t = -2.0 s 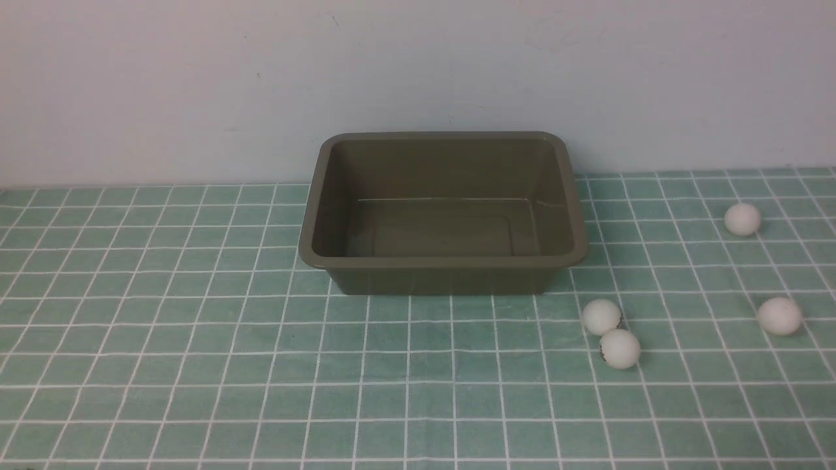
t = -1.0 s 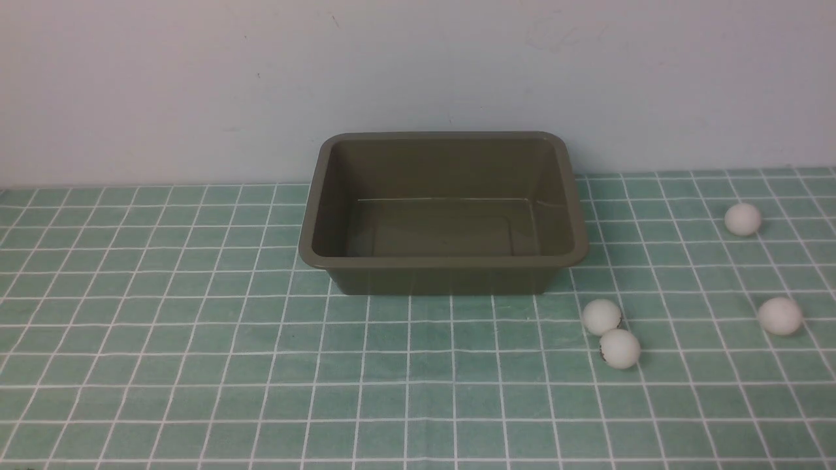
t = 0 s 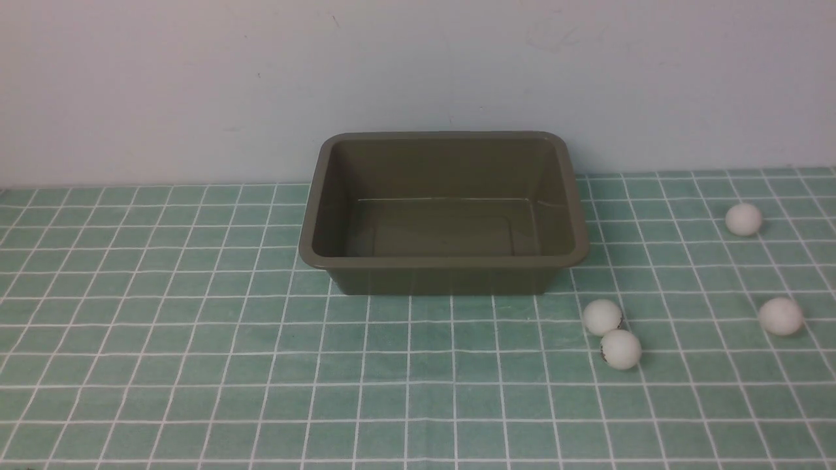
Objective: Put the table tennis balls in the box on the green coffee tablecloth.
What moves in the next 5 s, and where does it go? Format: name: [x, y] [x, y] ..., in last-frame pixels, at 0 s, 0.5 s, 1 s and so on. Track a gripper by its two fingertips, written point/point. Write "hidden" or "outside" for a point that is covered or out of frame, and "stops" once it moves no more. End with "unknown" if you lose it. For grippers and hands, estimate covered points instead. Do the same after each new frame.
white table tennis ball: [743, 219] [743, 219] [743, 219] [743, 219] [743, 219] [743, 219] [743, 219] [743, 219] [690, 149] [648, 93] hidden
robot's right gripper: outside outside outside [715, 188]/[718, 188] [778, 161]/[792, 164] [741, 173]/[779, 180] [736, 201]/[774, 203] [725, 219]/[763, 218] [711, 169]/[739, 171] [481, 186]/[505, 173] [484, 224]/[514, 203]

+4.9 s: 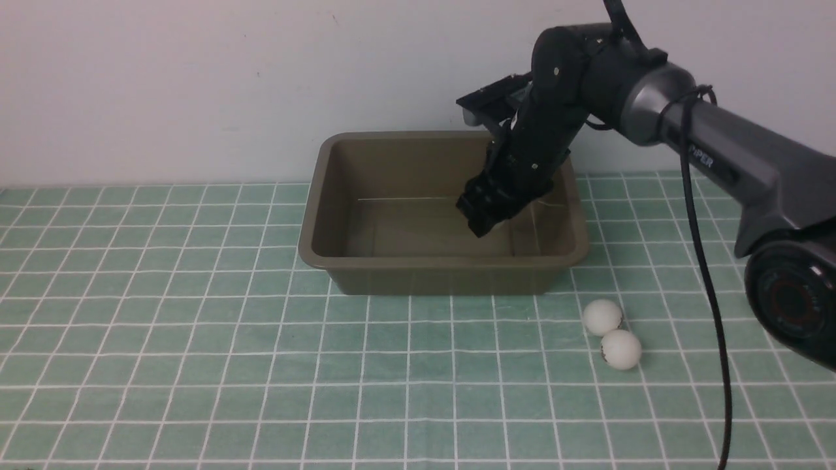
white table tennis ball: hidden [481, 243] [464, 234] [451, 227] [441, 223] stops
white table tennis ball: hidden [780, 316] [780, 316] [780, 316] [780, 316] [777, 317] [705, 287] [528, 211] [487, 216] [479, 226] [474, 221]
robot's right gripper: [476, 234]/[504, 217] [731, 68]/[790, 49] [770, 273]/[823, 264] [779, 308]/[830, 307] [760, 299]/[806, 300] [755, 314]/[792, 315] [722, 267]/[754, 271] [488, 176]/[514, 172] [485, 205]/[515, 193] [592, 143]/[632, 131] [617, 289]/[656, 276]

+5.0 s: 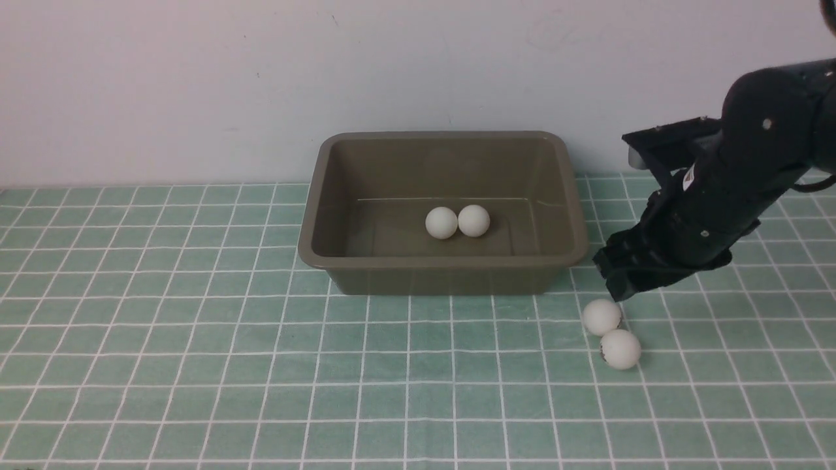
white table tennis ball: [601, 317] [601, 317] [601, 319] [606, 299] hidden hidden [453, 248] [413, 244] [392, 244] [390, 244] [417, 246]
white table tennis ball: [620, 349] [620, 349] [620, 349] [620, 349] [620, 349] [620, 349] [620, 349] [620, 349] [620, 349] [628, 354] [601, 279]
robot's right gripper: [617, 289]/[656, 276] [600, 302]/[635, 288] [581, 327]/[615, 314] [585, 310]/[615, 298] [553, 211]/[584, 199] [489, 232]/[520, 219] [511, 164]/[549, 147] [618, 263]/[660, 245] [599, 329]/[636, 310] [611, 353]/[645, 336] [610, 337]/[642, 324]

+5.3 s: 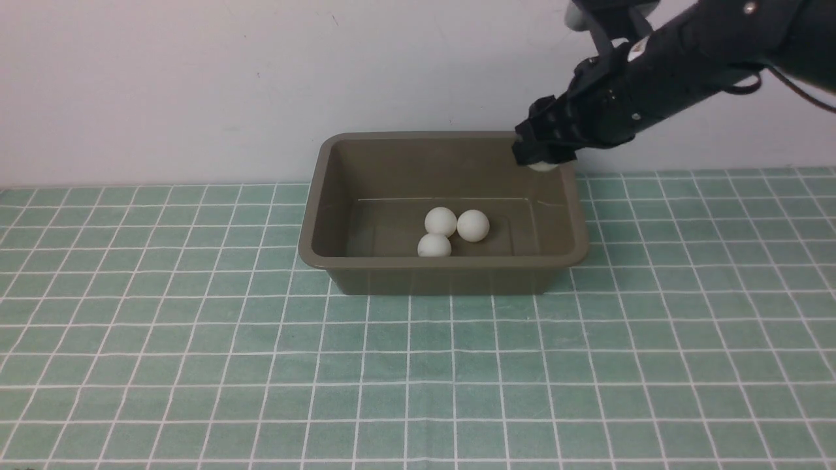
white table tennis ball: [435, 249] [448, 251] [461, 252] [413, 252] [382, 245] [386, 238] [410, 242] [428, 245] [444, 247] [461, 249] [461, 251]
white table tennis ball: [542, 154] [521, 185] [500, 215] [522, 232] [523, 215] [524, 216] [519, 229] stops
robot's right gripper: [528, 161]/[559, 152] [482, 218]/[509, 210] [479, 218]/[508, 209] [543, 79]/[546, 78] outside outside outside outside outside stops

